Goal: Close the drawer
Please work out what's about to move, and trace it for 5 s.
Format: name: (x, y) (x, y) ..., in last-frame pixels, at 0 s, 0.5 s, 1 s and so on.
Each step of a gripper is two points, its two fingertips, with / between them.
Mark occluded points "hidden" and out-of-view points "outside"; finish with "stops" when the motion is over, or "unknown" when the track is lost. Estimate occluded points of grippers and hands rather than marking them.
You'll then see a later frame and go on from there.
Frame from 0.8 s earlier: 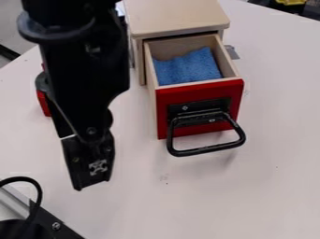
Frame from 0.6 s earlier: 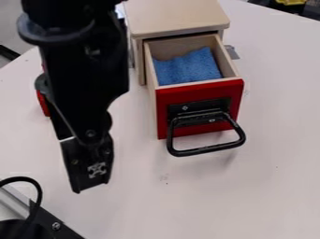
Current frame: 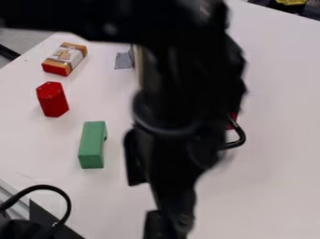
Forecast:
red wooden drawer: (194, 91) (194, 91) (194, 91) (194, 91) (194, 90) (189, 85) (186, 81) (184, 76) (183, 73) (184, 72) (184, 68)
black robot gripper: (161, 237)/(141, 184) (207, 237)/(187, 201) (232, 232)/(213, 193) (257, 226)/(240, 186) (260, 208)/(242, 171) (250, 191)/(231, 157) (242, 184)/(224, 151) (242, 171)/(223, 141) (241, 156)/(220, 128) (238, 141)/(218, 115) (241, 130)/(221, 107)

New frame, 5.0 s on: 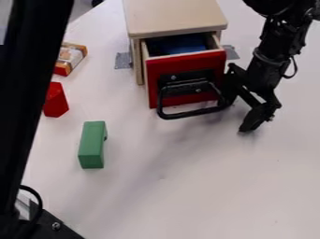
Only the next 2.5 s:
red wooden drawer: (184, 68) (181, 62) stops
black robot gripper: (241, 130)/(221, 107) (240, 114)/(220, 93) (239, 102)/(219, 82) (239, 103)/(219, 83) (234, 137)/(218, 112) (230, 172)/(217, 140)

